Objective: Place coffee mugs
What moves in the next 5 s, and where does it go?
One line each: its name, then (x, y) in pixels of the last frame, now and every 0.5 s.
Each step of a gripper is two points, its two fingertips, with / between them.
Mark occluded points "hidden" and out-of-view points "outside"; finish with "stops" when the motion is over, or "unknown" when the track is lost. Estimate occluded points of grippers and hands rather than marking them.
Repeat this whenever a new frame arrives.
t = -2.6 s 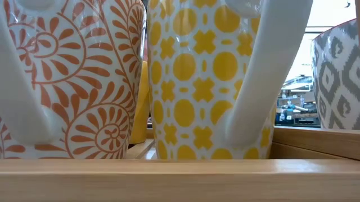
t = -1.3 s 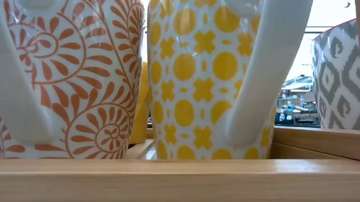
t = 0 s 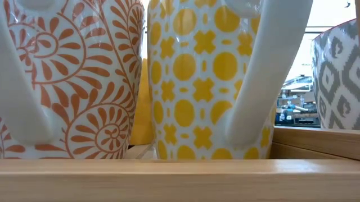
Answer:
yellow and white patterned mug: (220, 75) (221, 75) (221, 75) (223, 75) (222, 75) (215, 75) stops

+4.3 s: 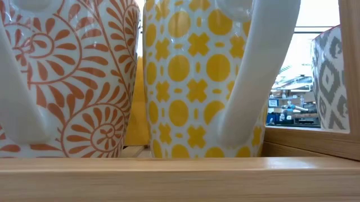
orange floral mug: (60, 76) (60, 76) (60, 76) (60, 76) (60, 76) (56, 76) (50, 76) (49, 76) (50, 76) (60, 76) (63, 76)
yellow and white patterned mug: (212, 75) (212, 75) (212, 75) (212, 75) (212, 75) (202, 75) (190, 75) (190, 75) (191, 75) (213, 75) (218, 75)
wooden tray with handle: (187, 159) (187, 159) (187, 159) (187, 159) (187, 159) (182, 159) (175, 158) (174, 158) (175, 158) (187, 159) (190, 159)
plain yellow mug: (132, 102) (132, 102) (132, 102) (132, 102) (132, 102) (127, 102) (120, 102) (120, 102) (120, 102) (130, 102) (134, 102)

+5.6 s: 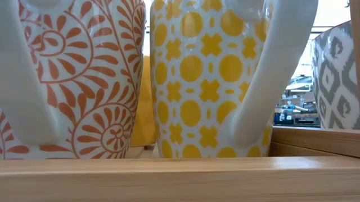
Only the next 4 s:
gray diamond patterned mug: (349, 81) (349, 81) (349, 81) (349, 81) (349, 81) (349, 81) (350, 81) (353, 79) (356, 78)
black robot gripper: outside outside outside outside (317, 36)/(350, 35) (322, 54)/(353, 48) (325, 65)/(354, 57) (327, 68)/(352, 58) (329, 70)/(349, 59)

